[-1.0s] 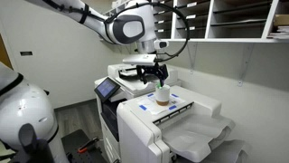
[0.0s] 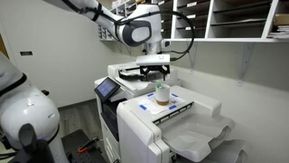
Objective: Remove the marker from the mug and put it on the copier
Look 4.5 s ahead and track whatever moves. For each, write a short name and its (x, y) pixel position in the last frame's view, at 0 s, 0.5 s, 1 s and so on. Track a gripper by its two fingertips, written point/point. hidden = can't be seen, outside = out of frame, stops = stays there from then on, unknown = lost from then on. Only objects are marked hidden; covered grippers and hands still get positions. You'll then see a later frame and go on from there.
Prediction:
green marker: (161, 92) (161, 92) (161, 92) (161, 92) (161, 92) (162, 92) (154, 93) (144, 93) (139, 95) (139, 100)
gripper: (164, 79)/(148, 80) (166, 81)/(157, 82) (167, 85)/(161, 86) (165, 88)/(160, 88) (164, 90)/(160, 90) (163, 89)/(161, 89) (160, 76)/(157, 76) (145, 83)/(142, 84) (140, 97)/(137, 97) (144, 91)/(136, 90)

